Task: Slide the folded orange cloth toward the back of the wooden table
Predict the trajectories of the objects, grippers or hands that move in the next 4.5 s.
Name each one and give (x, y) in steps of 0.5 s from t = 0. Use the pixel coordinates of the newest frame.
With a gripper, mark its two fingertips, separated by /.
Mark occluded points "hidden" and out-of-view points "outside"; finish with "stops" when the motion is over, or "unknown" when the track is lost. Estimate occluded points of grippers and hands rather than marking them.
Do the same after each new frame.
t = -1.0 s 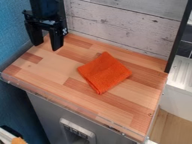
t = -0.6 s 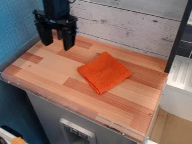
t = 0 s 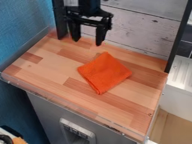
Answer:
folded orange cloth: (104, 72) (104, 72) (104, 72) (104, 72) (104, 72) (104, 71) (104, 64) (102, 60) (99, 60) (95, 60)
black robot gripper: (77, 41)/(98, 45) (89, 41)/(107, 44) (101, 52)/(105, 52) (100, 67)/(103, 67) (101, 75)/(104, 75) (101, 76)/(104, 77) (100, 69)/(104, 69) (96, 62)/(100, 63) (79, 48)/(88, 51) (62, 34)/(77, 38)

